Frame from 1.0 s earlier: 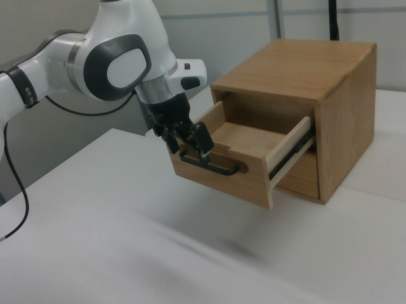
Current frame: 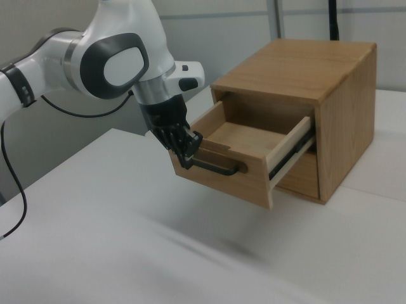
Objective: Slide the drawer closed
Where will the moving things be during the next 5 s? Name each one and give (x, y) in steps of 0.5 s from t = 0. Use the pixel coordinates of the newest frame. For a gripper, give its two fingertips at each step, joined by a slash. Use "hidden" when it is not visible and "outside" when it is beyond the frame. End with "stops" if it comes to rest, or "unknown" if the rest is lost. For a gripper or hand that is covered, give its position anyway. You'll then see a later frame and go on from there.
wooden drawer with black handle: (240, 151) (240, 151) (240, 151) (246, 144) (257, 134) (267, 123) (274, 116) (280, 110) (284, 105) stops
gripper: (191, 167)/(187, 165) (191, 172)/(191, 172) (202, 192)/(202, 192) (218, 187)/(218, 187) (235, 174)/(235, 173) (248, 156)/(248, 156) (257, 136)/(256, 136) (259, 126)/(259, 126) (260, 126)/(259, 126) (231, 142)/(231, 142) (188, 149)/(188, 149)

